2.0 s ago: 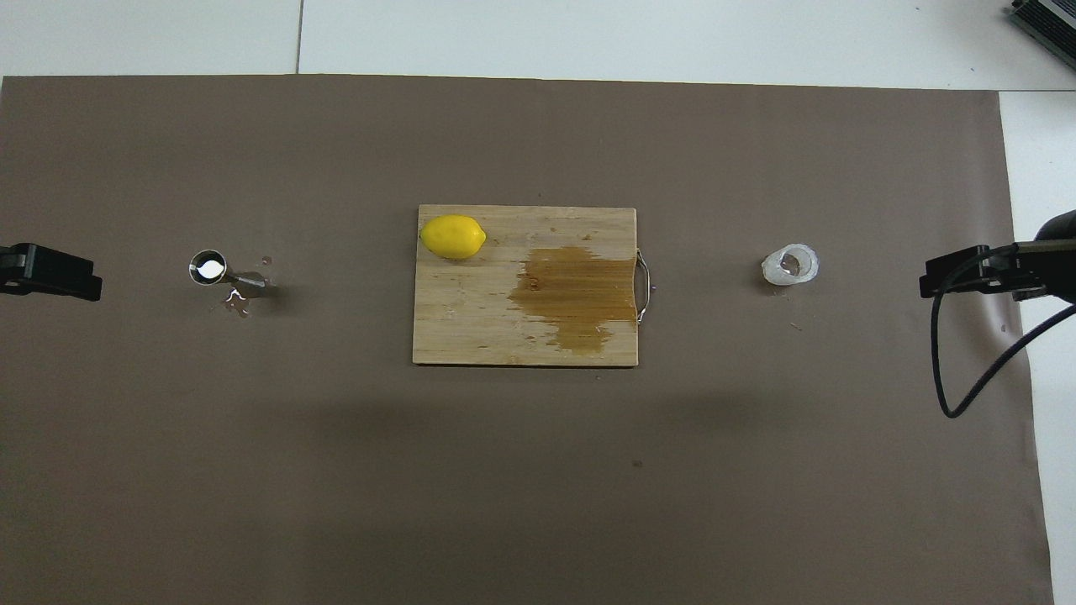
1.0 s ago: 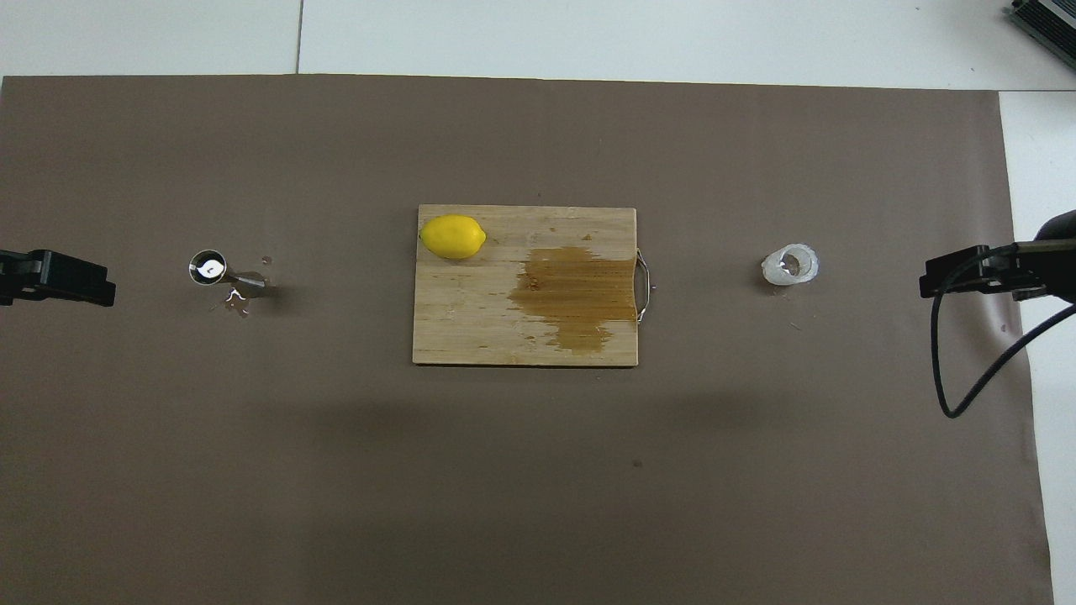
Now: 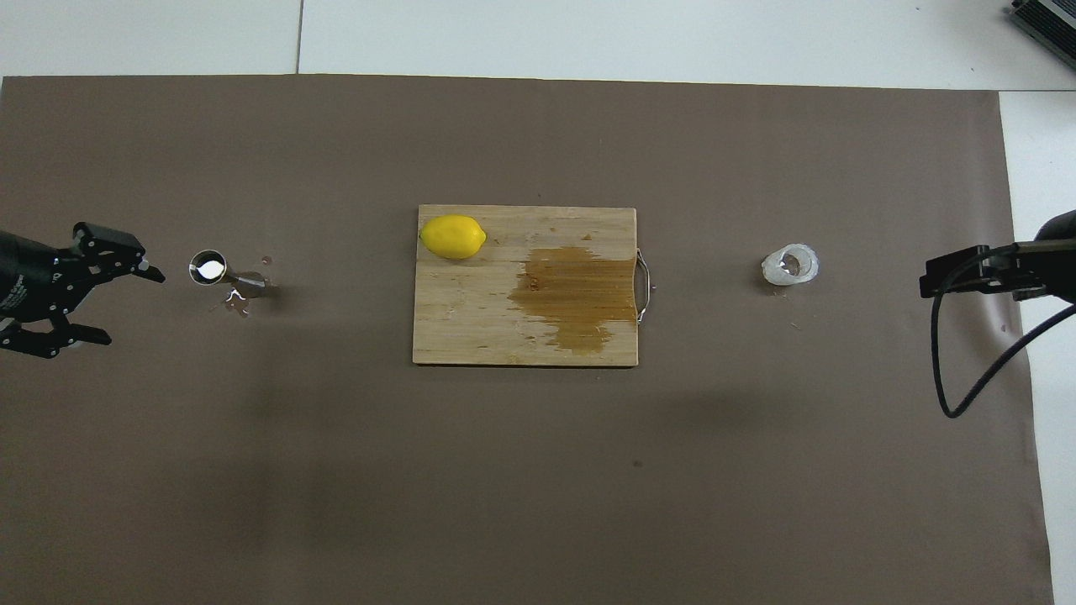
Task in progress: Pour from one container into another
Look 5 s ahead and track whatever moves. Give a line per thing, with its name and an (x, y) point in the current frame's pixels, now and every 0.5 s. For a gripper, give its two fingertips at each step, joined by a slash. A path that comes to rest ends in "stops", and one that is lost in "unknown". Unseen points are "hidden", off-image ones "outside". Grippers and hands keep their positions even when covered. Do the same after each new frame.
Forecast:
robot's left gripper: (155, 278)/(102, 334) (149, 257)/(134, 329) (125, 241)/(136, 313) (92, 225)/(132, 281) (99, 244)/(148, 282) (148, 251)/(198, 287) (167, 251)/(221, 284) (179, 253)/(234, 285) (180, 255)/(235, 286) (183, 255)/(235, 285) (193, 256)/(238, 282)

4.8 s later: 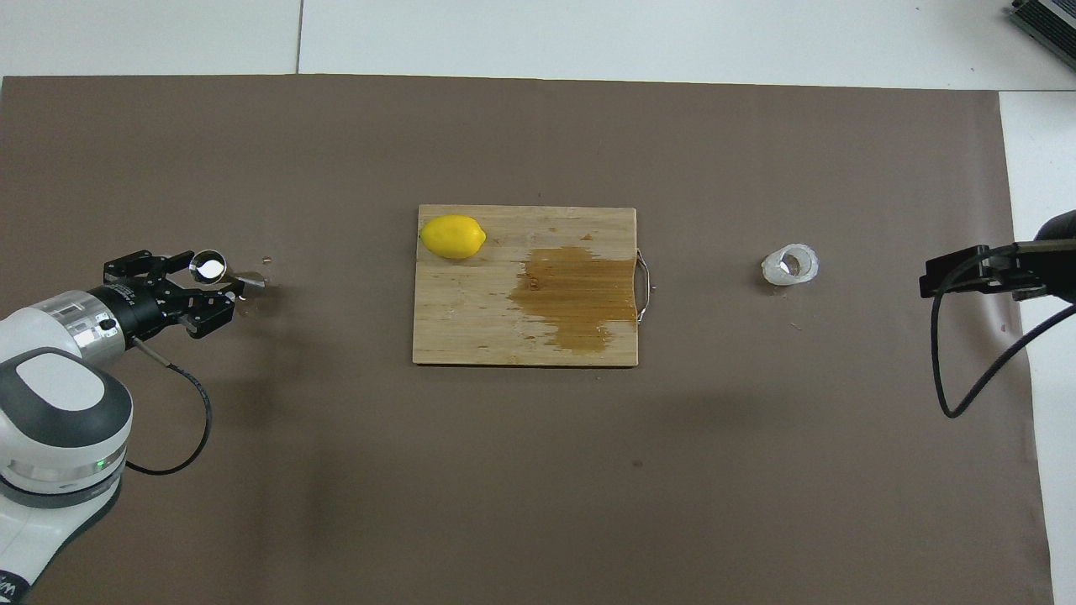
metal jigger: (227, 276) (227, 276) (229, 276) (230, 276) (230, 276) (230, 276) (234, 275) (244, 261) (280, 243) (336, 231) (410, 241)
robot's left gripper: (191, 256)/(237, 283) (198, 257)/(237, 280) (200, 258)/(234, 278) (201, 259)/(232, 277) (203, 260)/(232, 276) (203, 260)/(232, 276) (208, 260)/(236, 276) (211, 236)/(239, 255) (248, 225)/(275, 246) (308, 210)/(335, 234) (388, 223)/(414, 250)

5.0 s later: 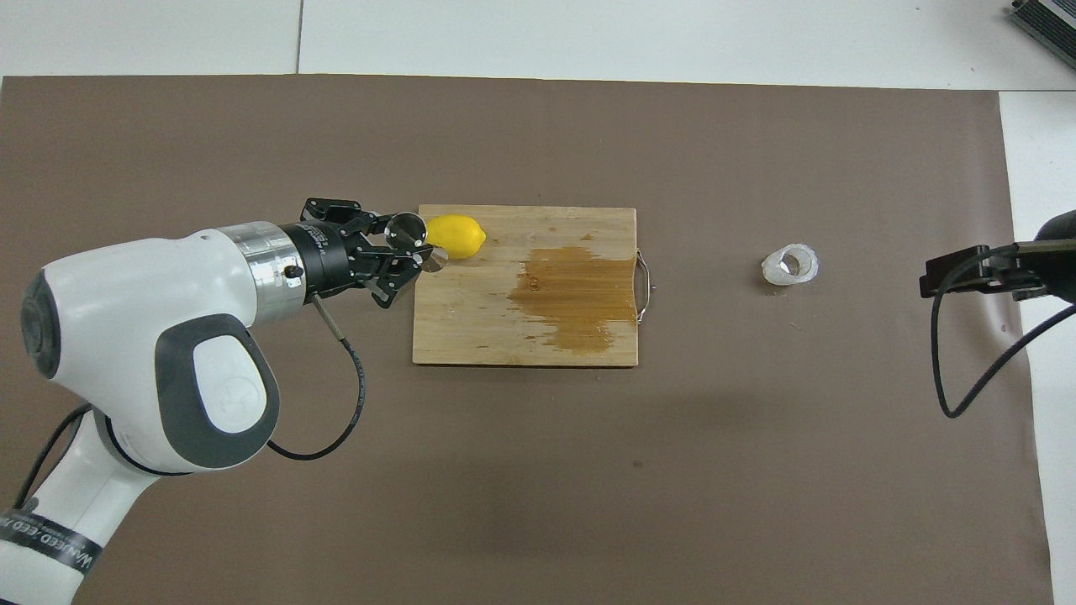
metal jigger: (417, 242) (493, 234) (520, 242) (592, 269) (596, 276) stops
robot's left gripper: (393, 221)/(420, 248) (478, 213)/(508, 238) (543, 223)/(572, 248) (582, 248)/(607, 273) (588, 256)/(613, 283) (595, 265)/(618, 292) (594, 267)/(617, 294) (592, 265)/(618, 297) (584, 261)/(617, 302) (577, 250)/(618, 301) (544, 221)/(579, 284)

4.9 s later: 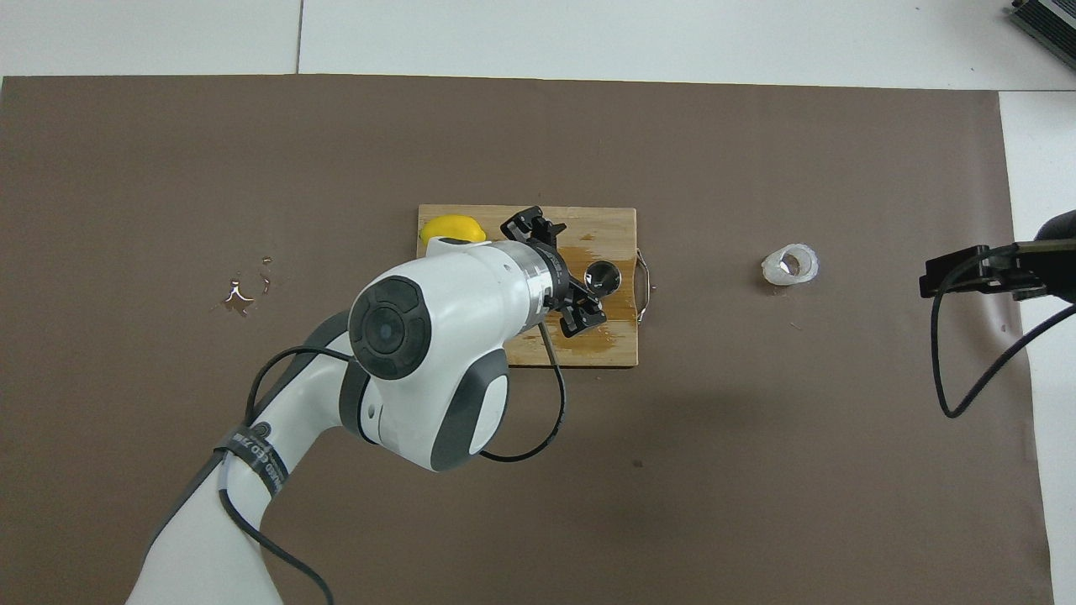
robot's left gripper: (556, 227)/(594, 287) (512, 229)/(526, 300) (423, 220)/(413, 291) (327, 204)/(294, 266) (235, 202)/(179, 246) (207, 216)/(134, 234) (157, 239)/(74, 244) (142, 254)/(52, 254) (124, 260)/(31, 261) (124, 262)/(30, 262) (119, 267)/(26, 268)
robot's right gripper: (1016, 288)/(928, 286) (1016, 288)/(928, 286) (1016, 288)/(928, 286) (1023, 290)/(942, 309) (991, 284)/(946, 343) (912, 239)/(893, 299) (842, 247)/(834, 302) (823, 239)/(816, 293) (801, 233)/(796, 288) (782, 239)/(779, 294) (775, 248)/(774, 279)

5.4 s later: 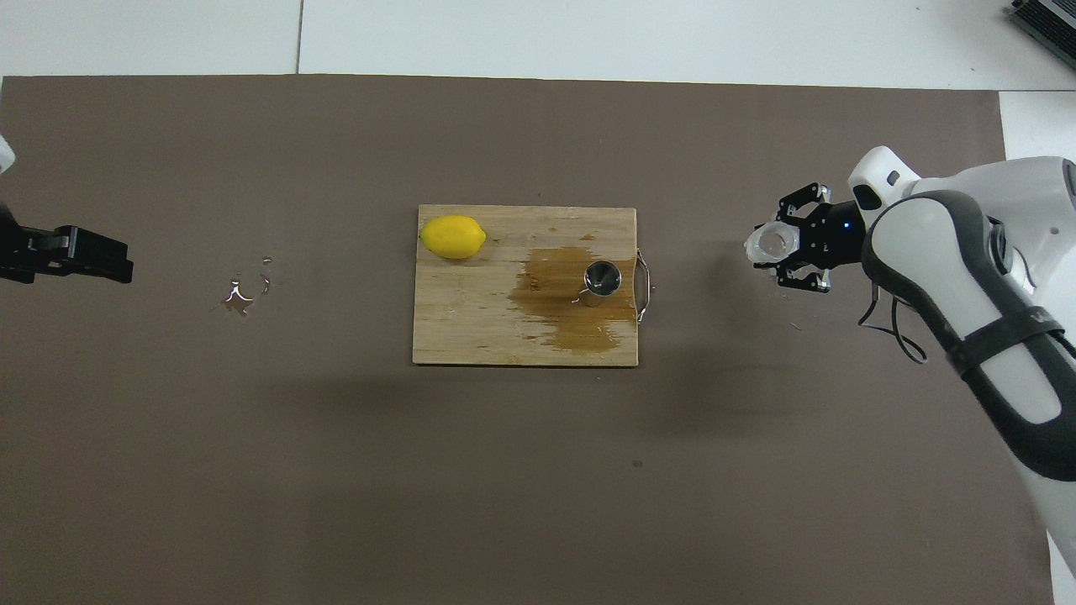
small clear glass: (772, 245) (676, 258) (654, 266) (644, 267) hidden (657, 254) (649, 255) (646, 259) (647, 261) stops
robot's right gripper: (750, 229)/(750, 262) (677, 244)/(676, 280) (662, 251)/(663, 286) (653, 244)/(653, 280) (649, 237)/(653, 272) (646, 234)/(654, 268) (641, 231)/(651, 265) (634, 240)/(644, 273) (636, 242)/(646, 275) (637, 242)/(646, 275) (646, 240)/(651, 274)

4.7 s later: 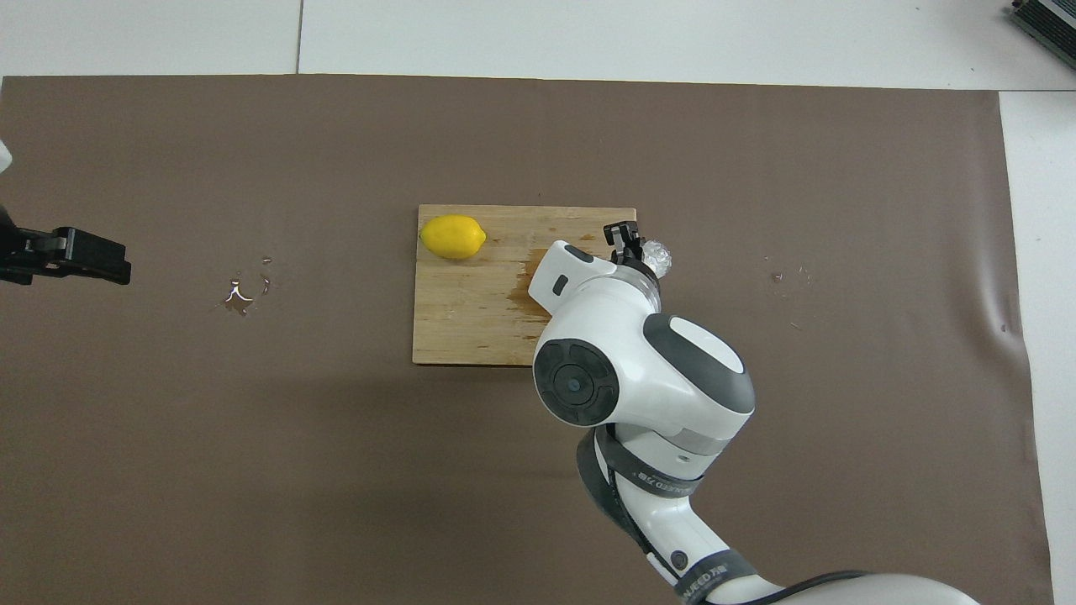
small clear glass: (649, 261) (657, 261) (679, 256) (721, 246) (766, 255) (788, 272) stops
robot's right gripper: (638, 241)/(647, 274) (648, 240)/(651, 274) (652, 243)/(651, 278) (694, 236)/(689, 271) (764, 237)/(760, 270) (778, 261)/(775, 291) (776, 250)/(772, 299) (805, 246)/(793, 305) (832, 267)/(801, 316) (908, 296)/(844, 318) (1021, 333)/(930, 336)

